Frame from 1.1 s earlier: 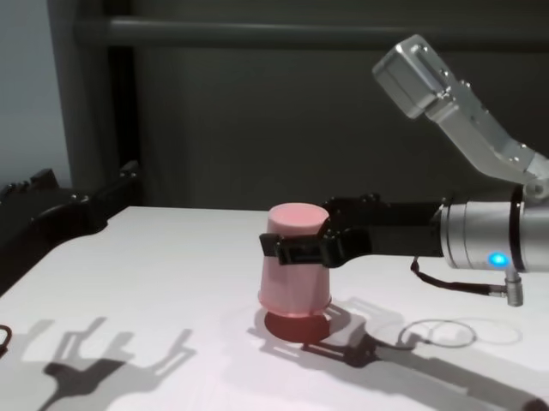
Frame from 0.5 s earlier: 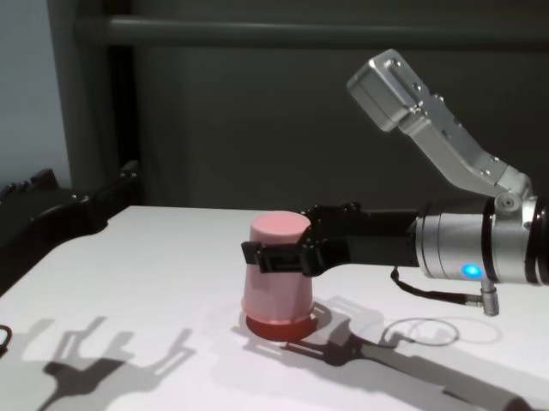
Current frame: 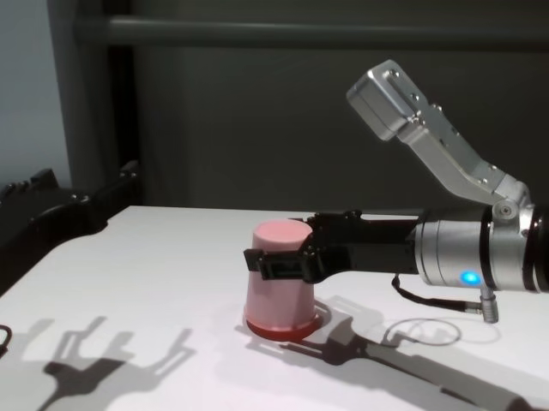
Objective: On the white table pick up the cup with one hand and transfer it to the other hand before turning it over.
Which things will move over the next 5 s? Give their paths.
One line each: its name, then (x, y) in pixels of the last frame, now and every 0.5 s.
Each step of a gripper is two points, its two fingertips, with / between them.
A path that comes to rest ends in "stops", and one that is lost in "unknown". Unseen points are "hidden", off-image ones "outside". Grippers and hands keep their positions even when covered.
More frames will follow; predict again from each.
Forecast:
pink cup: (280, 277) (279, 288) stops
robot's right gripper: (245, 253)/(282, 226) (244, 255)/(286, 225) (239, 241)/(287, 208) (249, 193)/(301, 163) (297, 173)/(355, 146) (355, 182)/(419, 158) (408, 192)/(479, 169) (446, 201)/(523, 179) (466, 205)/(547, 185) (467, 202)/(547, 184) (451, 190)/(531, 171)

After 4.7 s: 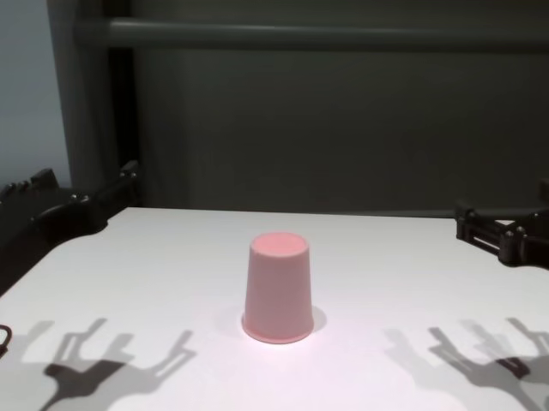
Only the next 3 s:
robot's right gripper: (461, 198)/(542, 179) (447, 186)/(525, 166) stops

